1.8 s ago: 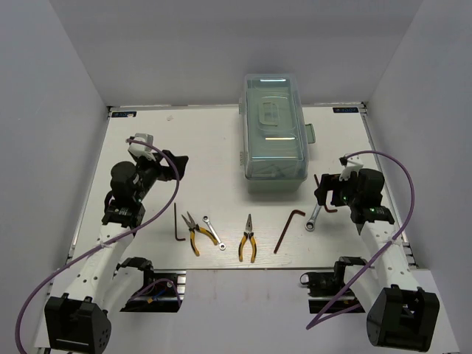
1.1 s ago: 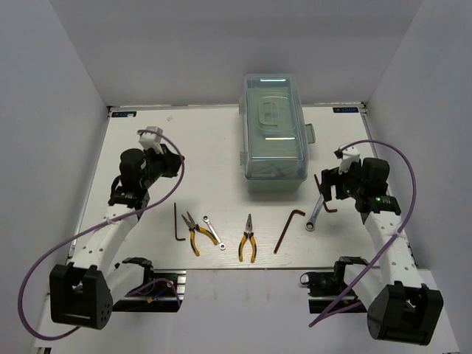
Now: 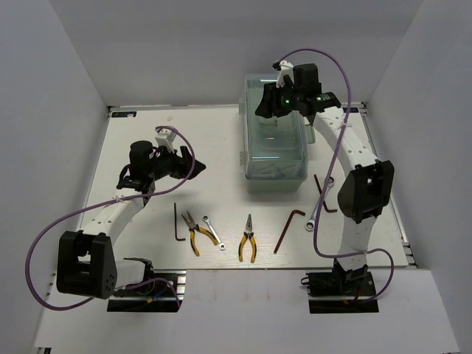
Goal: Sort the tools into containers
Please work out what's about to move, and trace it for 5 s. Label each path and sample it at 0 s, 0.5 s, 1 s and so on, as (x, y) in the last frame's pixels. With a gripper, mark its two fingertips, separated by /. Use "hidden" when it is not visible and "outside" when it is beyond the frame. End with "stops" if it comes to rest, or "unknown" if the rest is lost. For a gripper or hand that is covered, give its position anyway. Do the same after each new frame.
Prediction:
robot's left gripper: (191, 162)/(204, 166) (192, 162)/(206, 166) (194, 158)/(207, 162) (213, 124)/(224, 128) (255, 117)/(262, 120) (260, 113)/(269, 115) (265, 114)/(274, 116) (266, 109)/(273, 109) stops
robot's right gripper: (257, 112)/(266, 110) (255, 109)/(268, 111) (255, 109)/(264, 112) (256, 107)/(264, 112) (257, 107)/(264, 111) (257, 107)/(264, 112) (259, 101)/(271, 110) (300, 114)/(319, 119) (311, 139)/(330, 146) (323, 145)/(330, 149) (307, 149)/(307, 149)

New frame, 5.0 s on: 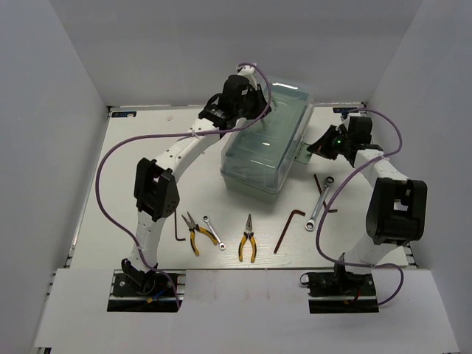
green toolbox with clear lid: (268, 139) (267, 138) (266, 137) (265, 137) (265, 137) (265, 135) (265, 132) (265, 129) stops
robot's left gripper: (268, 109)/(270, 108) (266, 106)/(268, 106) (263, 103)/(264, 103) (245, 89)/(264, 88) (188, 145)/(191, 144) (217, 167)/(220, 166) (228, 172)/(229, 171) (237, 175)/(238, 175) (239, 181)/(243, 180) (226, 178)/(236, 175) (226, 176)/(236, 174)
robot's right gripper: (309, 149)/(309, 149) (301, 146)/(301, 146) (297, 140)/(297, 140) (296, 137)/(296, 137) (296, 137)/(296, 137) (296, 139)/(296, 139) (292, 138)/(292, 138) (291, 133)/(291, 133) stops

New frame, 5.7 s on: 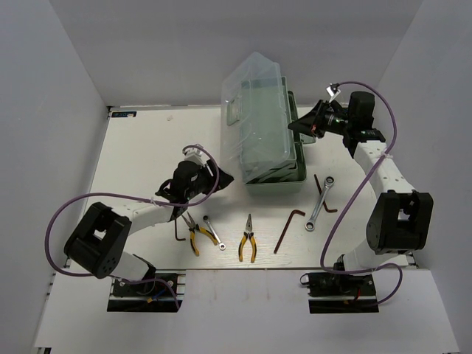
robot's left gripper: (223, 181)/(233, 178) (226, 183)/(235, 180) (230, 186)/(239, 183) (235, 185)/(243, 182) (238, 185)/(245, 182) stops
robot's right gripper: (288, 125)/(288, 125) (286, 122)/(286, 122) (285, 122)/(285, 122) (283, 118)/(283, 118) (278, 116)/(278, 116) (272, 116)/(272, 116) (271, 117)/(271, 117) (271, 117)/(271, 117) (272, 121)/(272, 121) (276, 123)/(276, 123) (280, 124)/(281, 125)

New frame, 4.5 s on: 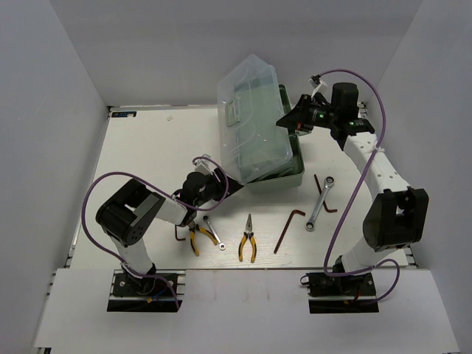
robot's left gripper: (238, 187)/(244, 184) (238, 187)/(244, 184) (239, 187)/(245, 184) (239, 186)/(245, 184) (239, 187)/(244, 184) (239, 188)/(244, 185) (239, 188)/(244, 185) (239, 187)/(244, 185) (236, 185)/(242, 183) (232, 188)/(238, 186) (230, 193)/(230, 193)
robot's right gripper: (276, 123)/(276, 123) (280, 124)/(281, 125) (287, 126)/(288, 126) (285, 126)/(295, 125) (279, 124)/(291, 124) (270, 124)/(280, 126) (266, 124)/(274, 127) (268, 124)/(273, 129) (271, 121)/(273, 126) (268, 122)/(269, 128) (268, 121)/(269, 127)

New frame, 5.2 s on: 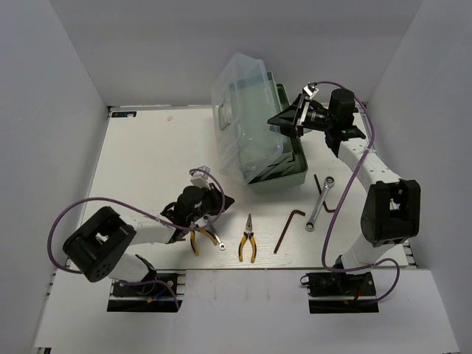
green toolbox with clear lid: (257, 125) (259, 124) (261, 124) (261, 124) (261, 124) (260, 124) (253, 128) (251, 130) (251, 131) (250, 133) (246, 132)
robot's left gripper: (233, 199)/(233, 199) (241, 200)/(241, 200) (249, 192)/(249, 192) (246, 195)/(246, 195) (255, 178)/(255, 178) (245, 192)/(245, 192) (233, 196)/(233, 196) (225, 192)/(225, 192) (204, 173)/(208, 170) (199, 174)/(214, 171) (187, 184)/(202, 182)
robot's right gripper: (268, 121)/(269, 127) (268, 117)/(269, 123) (268, 114)/(268, 120) (265, 112)/(265, 119) (261, 112)/(261, 119) (249, 118)/(250, 123) (247, 126)/(252, 130) (280, 123)/(292, 122) (309, 146)/(323, 144) (314, 159)/(326, 156) (309, 160)/(309, 160)

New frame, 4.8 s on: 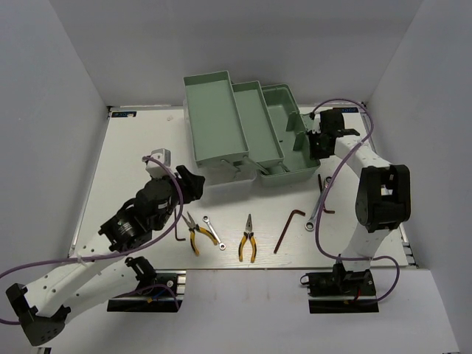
large silver wrench: (319, 204) (319, 204) (319, 204) (319, 204) (319, 204) (318, 204) (316, 205) (317, 199) (318, 178) (304, 131) (287, 154)
robot's left gripper: (188, 179)/(203, 176) (185, 190)/(200, 187) (190, 194)/(208, 193) (203, 196)/(212, 199) (209, 204)/(223, 213) (206, 209)/(221, 218) (206, 222)/(215, 224) (206, 224)/(216, 226) (207, 224)/(218, 225) (217, 219)/(225, 218) (216, 222)/(225, 222)
robot's right gripper: (312, 158)/(312, 158) (304, 168)/(304, 168) (295, 163)/(313, 165) (328, 180)/(330, 180) (314, 202)/(326, 204) (313, 202)/(321, 204) (315, 204)/(318, 205) (316, 200)/(318, 200) (317, 176)/(320, 176) (301, 131)/(303, 132) (278, 139)/(291, 139)

